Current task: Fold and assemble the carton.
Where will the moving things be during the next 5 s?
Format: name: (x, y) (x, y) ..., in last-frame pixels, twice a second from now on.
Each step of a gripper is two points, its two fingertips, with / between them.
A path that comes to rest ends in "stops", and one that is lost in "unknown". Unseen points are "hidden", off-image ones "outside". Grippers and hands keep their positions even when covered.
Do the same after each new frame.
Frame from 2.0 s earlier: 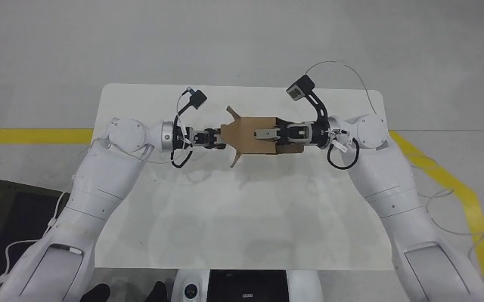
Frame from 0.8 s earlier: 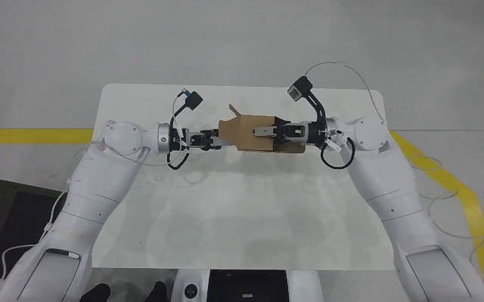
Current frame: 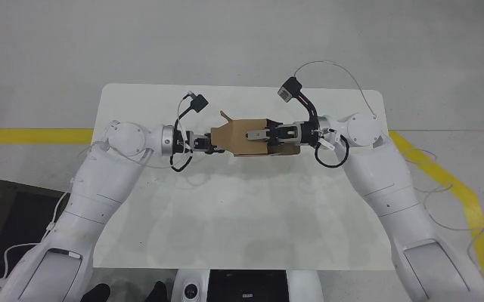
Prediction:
brown cardboard carton: (250, 138) (259, 137) (258, 153) (256, 147) (250, 148) (250, 146) (262, 136) (258, 137) (258, 137) (253, 138) (251, 138)
robot's left gripper: (226, 143)/(236, 147) (221, 138)/(231, 140) (215, 129)/(227, 128) (220, 136)/(230, 138) (222, 139)/(232, 143) (221, 139)/(231, 142) (212, 124)/(217, 128) (213, 126)/(228, 134) (209, 126)/(226, 132) (214, 128)/(230, 135) (218, 133)/(231, 140)
robot's right gripper: (246, 136)/(246, 136) (255, 134)/(255, 134) (255, 157)/(255, 157) (253, 142)/(253, 142) (245, 148)/(245, 148) (246, 145)/(246, 145) (257, 132)/(257, 132) (253, 134)/(253, 134) (252, 135)/(252, 135) (245, 134)/(245, 134) (243, 134)/(243, 134)

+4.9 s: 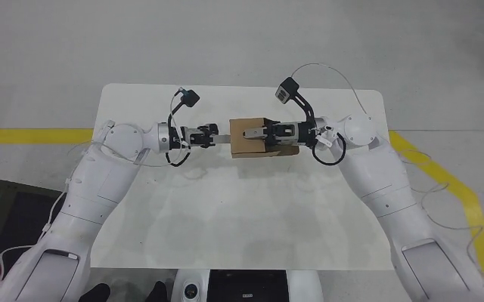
brown cardboard carton: (251, 138) (250, 140) (250, 140) (250, 146) (251, 149) (253, 151) (255, 152) (255, 152) (256, 151) (256, 151) (251, 151)
robot's left gripper: (217, 133)/(231, 140) (224, 136)/(236, 142) (225, 134)/(236, 140) (211, 118)/(223, 131) (212, 120)/(223, 154) (219, 123)/(229, 166) (226, 127)/(230, 173) (239, 124)/(241, 171) (246, 124)/(247, 169) stops
robot's right gripper: (243, 134)/(243, 134) (242, 136)/(241, 136) (243, 135)/(243, 136) (242, 141)/(242, 141) (237, 145)/(239, 147) (242, 134)/(256, 148) (259, 133)/(272, 149) (271, 139)/(276, 143) (282, 158)/(283, 158) (274, 163)/(274, 163) (262, 158)/(262, 158)

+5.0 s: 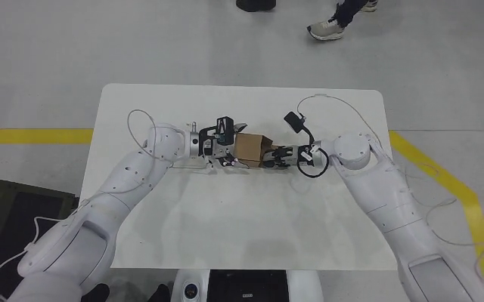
robot's right gripper: (262, 158)/(262, 158) (255, 157)/(255, 157) (256, 153)/(256, 153) (275, 145)/(275, 145) (266, 152)/(266, 152) (255, 155)/(255, 155) (250, 154)/(250, 154) (253, 150)/(253, 150) (277, 144)/(278, 145) (284, 150)/(290, 153) (277, 151)/(283, 155)

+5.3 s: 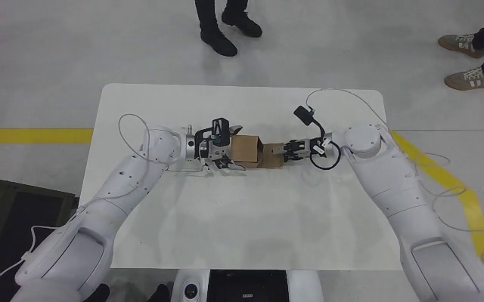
robot's right gripper: (271, 151)/(277, 154) (262, 150)/(269, 155) (258, 149)/(263, 155) (258, 151)/(262, 155) (258, 153)/(262, 156) (258, 153)/(261, 156) (253, 154)/(257, 156) (260, 150)/(264, 153) (262, 156)/(262, 156) (256, 158)/(256, 158) (263, 151)/(263, 151)

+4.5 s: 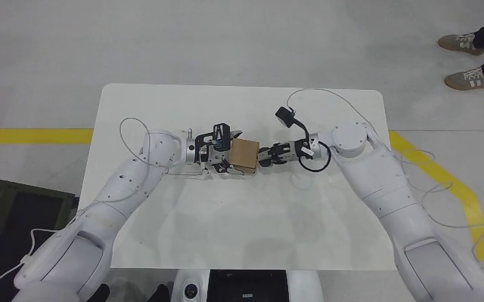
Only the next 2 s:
robot's left gripper: (241, 133)/(242, 176) (236, 132)/(239, 175) (220, 116)/(228, 160) (190, 90)/(207, 126) (171, 79)/(192, 111)
robot's right gripper: (256, 158)/(256, 158) (263, 151)/(263, 151) (269, 139)/(274, 143) (292, 114)/(300, 112) (325, 86)/(342, 82)

